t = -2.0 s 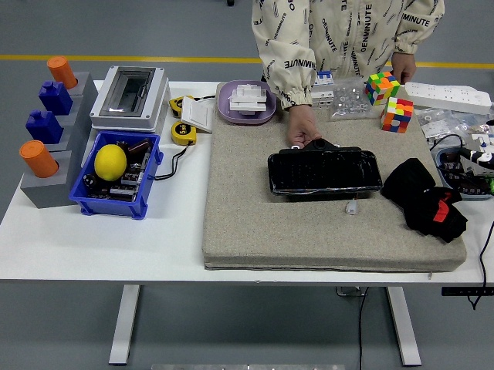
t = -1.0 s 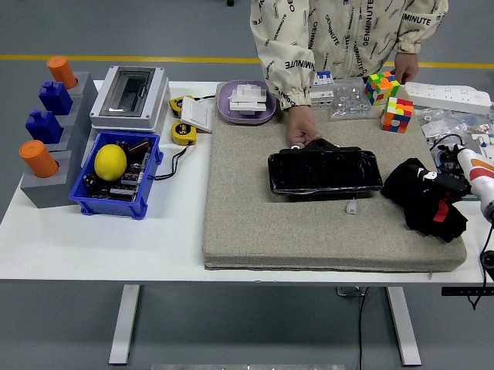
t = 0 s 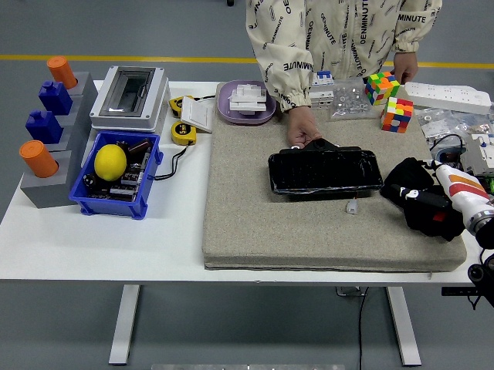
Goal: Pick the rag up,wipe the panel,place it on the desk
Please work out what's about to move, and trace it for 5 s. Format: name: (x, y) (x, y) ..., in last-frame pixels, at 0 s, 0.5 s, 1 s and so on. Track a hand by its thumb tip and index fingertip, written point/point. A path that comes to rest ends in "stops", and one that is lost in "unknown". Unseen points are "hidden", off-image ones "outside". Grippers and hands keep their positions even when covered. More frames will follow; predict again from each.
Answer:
black rag with red patch: (422, 200) (424, 199) (423, 199) (422, 199) (422, 199) (428, 198) (439, 181) (428, 160) (400, 153) (388, 161) (363, 160)
white and black robot hand: (392, 187)/(418, 163) (398, 187)/(423, 163) (397, 192)/(421, 170) (393, 196)/(419, 176) (397, 198)/(424, 180) (404, 200)/(432, 186) (418, 183)/(442, 166) (408, 164)/(432, 146) (380, 157)/(404, 140) (368, 166)/(390, 150) (343, 166)/(364, 149)
human hand on the right: (397, 82)/(404, 83) (397, 82)/(404, 83) (397, 82)/(404, 83) (397, 82)/(405, 83) (398, 83)/(413, 83) (401, 84)/(447, 86) (401, 85)/(443, 87) stops

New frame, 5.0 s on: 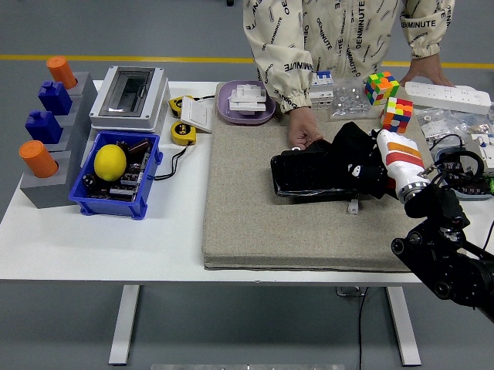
black rag with red patch: (363, 160) (321, 162) (266, 170) (283, 171) (323, 168) (386, 169) (416, 172) (396, 167) (340, 163) (293, 166) (270, 174)
white and black robot hand: (343, 166)/(364, 149) (303, 167)/(321, 150) (247, 182)/(259, 160) (263, 182)/(278, 161) (306, 175)/(321, 157) (366, 174)/(384, 157) (398, 174)/(418, 156) (378, 173)/(391, 155) (324, 172)/(336, 153) (276, 180)/(284, 157) (254, 190)/(258, 166)

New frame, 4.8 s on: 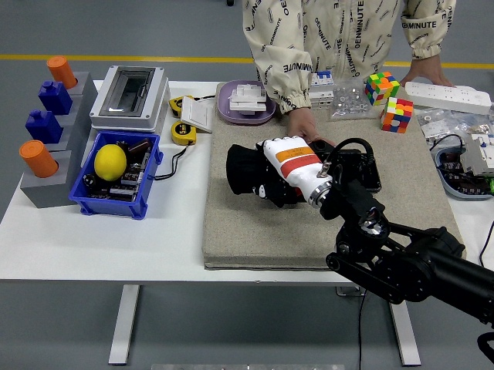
black rag with red patch: (267, 173) (274, 175) (331, 168) (394, 167) (408, 169) (377, 160) (325, 161) (273, 166) (272, 172) (303, 167) (362, 163)
white and black robot hand: (251, 190)/(255, 166) (258, 190)/(262, 167) (317, 177)/(327, 158) (377, 174)/(390, 156) (390, 174)/(403, 155) (363, 170)/(370, 151) (311, 172)/(317, 151) (261, 182)/(263, 157) (258, 187)/(261, 164) (289, 178)/(296, 156) (348, 172)/(359, 153)

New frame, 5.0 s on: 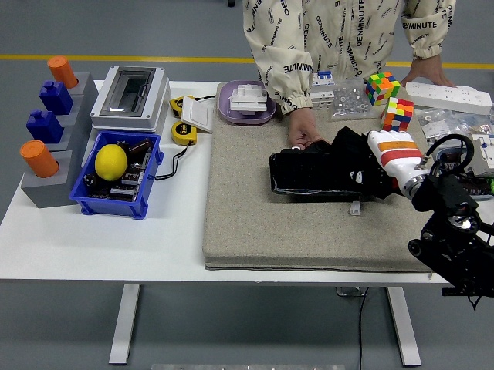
black rag with red patch: (362, 163) (425, 170) (440, 171) (452, 193) (462, 196) (453, 175) (442, 177) (438, 190) (436, 200) (439, 204) (438, 205)
white and black robot hand: (348, 172)/(359, 153) (410, 176)/(424, 156) (424, 177)/(438, 158) (431, 192)/(453, 175) (442, 192)/(465, 177) (433, 178)/(453, 157) (427, 189)/(436, 163) (420, 197)/(435, 173) (417, 201)/(441, 178) (419, 202)/(447, 180) (418, 205)/(444, 182)

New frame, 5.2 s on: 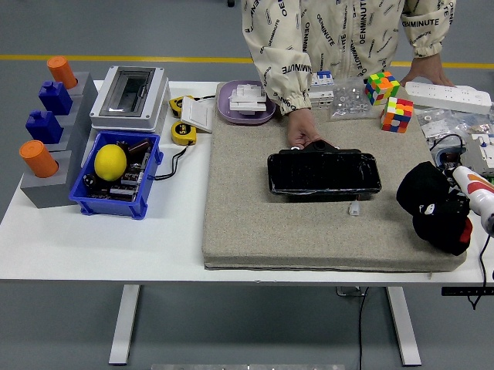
black rag with red patch: (435, 207) (435, 208) (443, 211) (448, 204) (440, 197) (430, 185) (434, 197) (439, 204) (438, 210) (437, 213) (433, 215)
white and black robot hand: (415, 207)/(439, 184) (415, 211)/(433, 187) (421, 210)/(445, 190) (427, 200)/(453, 182) (419, 195)/(446, 175) (411, 195)/(428, 167) (414, 203)/(432, 180) (418, 207)/(438, 184) (417, 211)/(437, 189) (415, 214)/(436, 190) (409, 217)/(432, 190)

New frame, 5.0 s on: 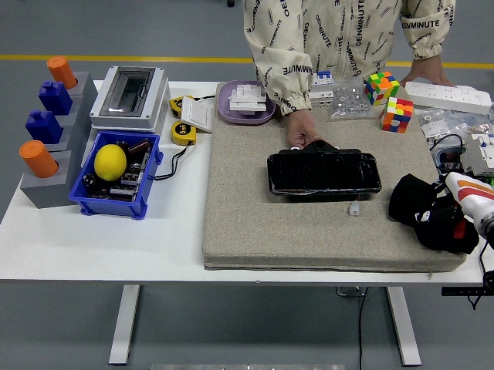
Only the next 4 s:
black rag with red patch: (433, 215) (433, 215) (433, 215) (433, 215) (433, 216) (431, 216) (427, 211) (425, 206) (425, 206)
white and black robot hand: (409, 217)/(432, 190) (408, 210)/(427, 177) (418, 171)/(440, 139) (436, 119)/(463, 90) outside outside outside outside outside
human hand on the right: (401, 85)/(443, 87) (401, 85)/(443, 87) (401, 85)/(443, 87) (412, 75)/(442, 79) (412, 105)/(430, 119) (395, 175)/(413, 194) (406, 172)/(412, 187) (405, 160)/(418, 175) (404, 151)/(428, 163)

